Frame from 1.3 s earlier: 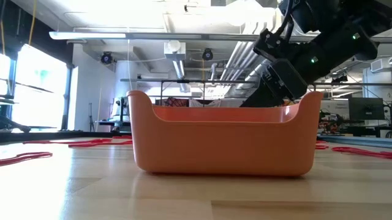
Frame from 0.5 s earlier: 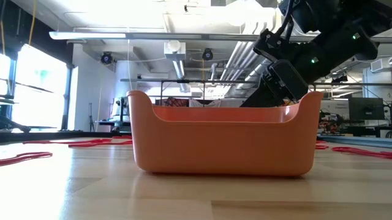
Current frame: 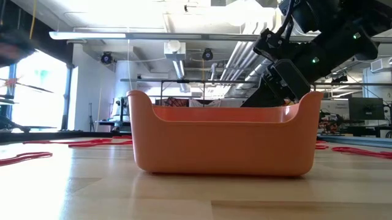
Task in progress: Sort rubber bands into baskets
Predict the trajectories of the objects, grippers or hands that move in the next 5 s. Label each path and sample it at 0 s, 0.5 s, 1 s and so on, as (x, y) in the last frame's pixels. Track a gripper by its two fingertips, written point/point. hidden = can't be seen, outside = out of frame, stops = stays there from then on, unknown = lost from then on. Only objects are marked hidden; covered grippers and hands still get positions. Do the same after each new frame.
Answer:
orange rubber band: (10, 79) (75, 88) (141, 96) (206, 104) hidden hidden hidden hidden hidden hidden hidden
robot's left gripper: outside (153, 74)/(153, 74) (188, 81)/(188, 81) (202, 109)/(202, 109) (195, 124)/(195, 124) (198, 125)/(198, 125) (201, 119)/(201, 121) (200, 100)/(201, 102) (204, 94)/(205, 96) (201, 96)/(203, 97) (200, 99)/(203, 101)
robot's right gripper: (239, 112)/(239, 112) (239, 112)/(239, 112) (239, 112)/(239, 112) (238, 111)/(238, 111) (239, 112)/(239, 112) (239, 113)/(239, 113) (239, 113)/(239, 113) (241, 117)/(241, 117) (247, 124)/(247, 124) (249, 130)/(250, 130) (282, 129)/(283, 130)

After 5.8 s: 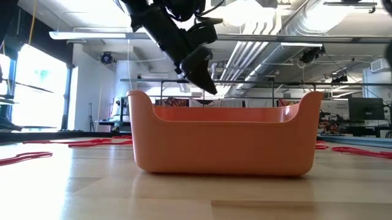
robot's left gripper: (213, 92)/(215, 93) (208, 116)/(210, 117) (220, 101)/(220, 101) (225, 95)/(225, 95) (188, 58)/(188, 58) (170, 66)/(170, 66) (170, 68)/(170, 68) (171, 66)/(171, 66) (172, 75)/(172, 75) (163, 95)/(163, 95) (162, 96)/(162, 96)
robot's right gripper: outside outside outside outside (301, 131)/(301, 131) (218, 96)/(218, 96) (213, 119)/(213, 119) (209, 117)/(213, 116) (196, 86)/(197, 86) (210, 87)/(210, 87) (267, 105)/(267, 105)

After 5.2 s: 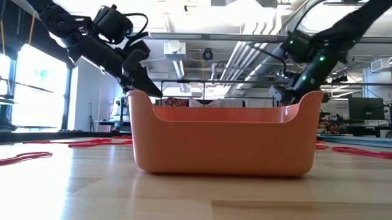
robot's right gripper: (283, 117)/(285, 117) (300, 134)/(307, 133) (299, 135)/(307, 134) (313, 141)/(320, 139) (314, 141)/(320, 140) (309, 140)/(316, 138) (300, 139)/(307, 138) (305, 142)/(309, 141) (306, 140)/(306, 140) (291, 107)/(291, 107) (270, 82)/(270, 82)

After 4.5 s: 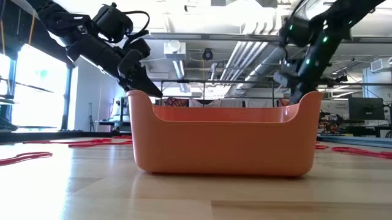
large red rubber band: hidden hidden hidden (233, 73) (257, 100) hidden hidden hidden hidden hidden hidden
robot's right gripper: (291, 107)/(291, 107) (270, 82)/(270, 82) (258, 31)/(258, 31) (232, 13)/(232, 13) (240, 90)/(240, 90) (236, 95)/(236, 104) (236, 93)/(234, 98) (270, 111)/(270, 111) (283, 134)/(286, 133) (280, 146)/(283, 144) (276, 130)/(276, 130)

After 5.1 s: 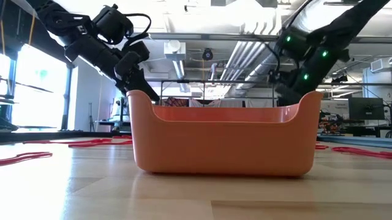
large red rubber band: hidden (268, 104) (258, 61) (230, 65) (230, 94) hidden hidden hidden hidden hidden hidden
robot's left gripper: (159, 100)/(159, 100) (159, 101)/(159, 101) (159, 101)/(159, 101) (158, 102)/(158, 102) (157, 102)/(157, 102) (157, 103)/(157, 103) (157, 103)/(157, 103) (155, 104)/(155, 104) (138, 113)/(138, 113) (136, 114)/(138, 114) (136, 131)/(138, 132)
robot's right gripper: (274, 125)/(274, 125) (264, 80)/(264, 80) (248, 11)/(248, 11) (223, 7)/(223, 7) (223, 45)/(223, 45) (228, 91)/(227, 92) (221, 74)/(218, 80) (206, 58)/(206, 58) (222, 50)/(222, 50) (254, 54)/(254, 54) (256, 51)/(256, 51)

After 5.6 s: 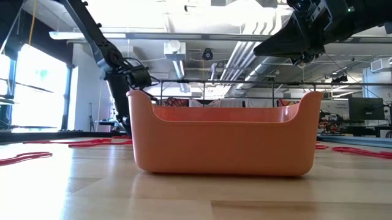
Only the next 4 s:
large red rubber band: (129, 137) (129, 137) (129, 137) (129, 137) (129, 135) (134, 120) (141, 99) (161, 60) (202, 45)
robot's left gripper: (132, 138)/(132, 138) (132, 124)/(132, 124) (132, 131)/(133, 133) (129, 137)/(130, 138) (128, 129)/(128, 129) (134, 99)/(135, 99) (144, 66)/(144, 66) (160, 25)/(160, 25) (201, 6)/(201, 6)

